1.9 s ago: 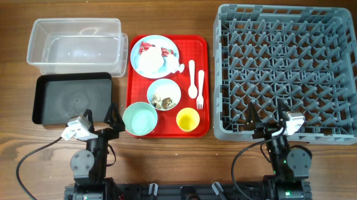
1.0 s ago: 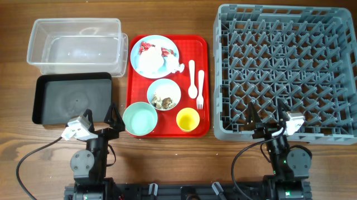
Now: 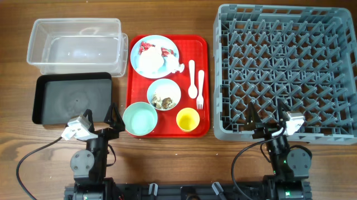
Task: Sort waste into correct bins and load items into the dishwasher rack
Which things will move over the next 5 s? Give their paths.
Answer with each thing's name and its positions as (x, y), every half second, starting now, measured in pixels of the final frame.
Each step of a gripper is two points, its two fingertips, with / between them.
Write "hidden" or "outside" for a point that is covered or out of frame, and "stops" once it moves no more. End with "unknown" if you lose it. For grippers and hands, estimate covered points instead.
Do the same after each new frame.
robot's left gripper: (90, 110)/(113, 103) (90, 110)/(113, 103) (90, 110)/(113, 103) (90, 110)/(113, 103) (90, 110)/(113, 103) (89, 105)/(112, 100) (87, 98)/(113, 93) (86, 65)/(115, 55) (125, 48)/(153, 43) (147, 59)/(169, 55) (153, 62)/(166, 60)
robot's right gripper: (250, 103)/(277, 100) (250, 103)/(278, 100) (250, 103)/(277, 100) (250, 103)/(277, 100) (251, 102)/(279, 99) (254, 100)/(283, 96) (259, 78)/(291, 76) (257, 60)/(289, 60) (250, 58)/(279, 60) (247, 63)/(276, 65) (247, 63)/(275, 65)

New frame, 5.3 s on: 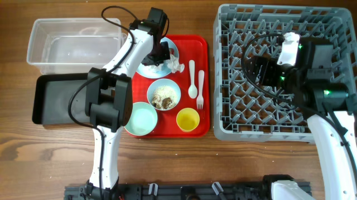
large white napkin: (152, 61) (141, 52) (98, 41) (105, 56) stops
small crumpled white tissue: (175, 64) (175, 64) (175, 64) (175, 64) (175, 64) (175, 64) (177, 66) (163, 46) (118, 44) (90, 56) (89, 57)
robot's left gripper: (160, 62)/(160, 62) (151, 37)/(151, 37) (95, 34)/(106, 29) (116, 37)/(139, 29) (158, 55)/(178, 49) (167, 62)/(177, 59) (173, 61)/(173, 61) (176, 46)/(176, 46) (96, 28)/(96, 28) (86, 39)/(107, 22) (139, 50)/(164, 39)

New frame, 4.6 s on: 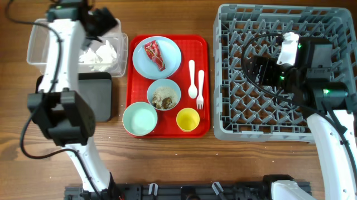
red wrapper: (155, 55) (155, 55) (155, 55) (154, 54) (122, 39) (82, 44) (69, 54) stops
robot's left gripper: (96, 41)/(118, 26) (143, 53)/(166, 42) (154, 64)/(170, 57) (160, 62)/(160, 62) (125, 29)/(125, 29) (76, 48)/(93, 33) (88, 47)/(109, 33) (155, 68)/(176, 63) (178, 88)/(187, 86) (176, 91)/(182, 90) (179, 92)/(179, 92)

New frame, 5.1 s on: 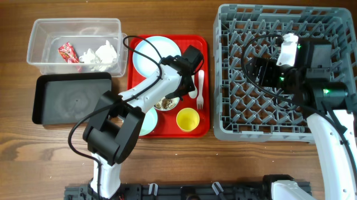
light blue bowl: (164, 94) (140, 90) (120, 86) (104, 85) (88, 83) (81, 79) (74, 78) (75, 81) (77, 84) (90, 85) (148, 77)
rice and food scraps: (163, 98) (140, 93) (119, 92) (102, 97) (84, 103) (81, 103) (76, 103) stops
robot's left gripper: (179, 92)/(179, 92) (178, 74)/(178, 74) (119, 74)/(119, 74) (92, 78)/(92, 78) (85, 73)/(85, 73) (73, 72)/(73, 72) (66, 70)/(66, 70) (53, 76)/(53, 76) (55, 81)/(55, 81) (84, 71)/(84, 71) (163, 69)/(163, 69)

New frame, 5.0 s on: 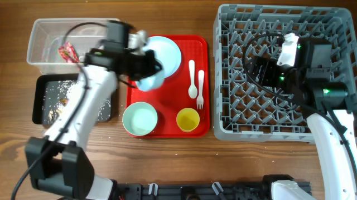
light blue bowl: (148, 77) (158, 88) (162, 92) stops
yellow cup: (188, 119) (188, 119) (188, 119) (188, 119) (190, 119) (189, 92) (184, 70) (181, 63) (180, 65) (189, 64) (219, 74)
robot's left gripper: (163, 69)/(163, 69) (178, 93)/(178, 93) (170, 92)/(183, 92) (171, 100)/(187, 102) (180, 119)/(181, 119) (182, 107)/(182, 107) (176, 67)/(176, 67) (176, 69)/(176, 69) (176, 69)/(176, 68) (167, 64)/(167, 58) (143, 70)/(153, 59)
robot's right gripper: (246, 64)/(273, 68) (246, 64)/(273, 68) (246, 63)/(273, 67) (246, 62)/(274, 66) (246, 62)/(273, 67) (237, 59)/(262, 61) (209, 63)/(220, 50) (193, 69)/(192, 54) (185, 71)/(184, 61) (186, 65)/(190, 61) (220, 74)/(235, 77)

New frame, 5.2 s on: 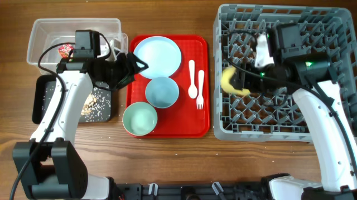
light blue bowl: (162, 92) (162, 92) (162, 92) (162, 92) (162, 92) (162, 92) (165, 89) (189, 64) (216, 38) (236, 26) (257, 14)
yellow cup: (234, 82) (236, 97) (237, 111) (234, 119) stops
robot's left gripper: (134, 78)/(147, 67) (126, 83)/(142, 73) (126, 84)/(142, 74) (126, 84)/(142, 74) (123, 84)/(140, 75) (100, 72)/(126, 60) (93, 73)/(120, 61) stops
robot's right gripper: (233, 83)/(251, 87) (235, 101)/(254, 104) (231, 109)/(250, 111) (226, 106)/(249, 109) (208, 51)/(229, 53) (175, 76)/(189, 76) (180, 89)/(180, 89) (187, 76)/(187, 76) (234, 39)/(234, 39) (268, 6)/(268, 6) (268, 16)/(268, 16)

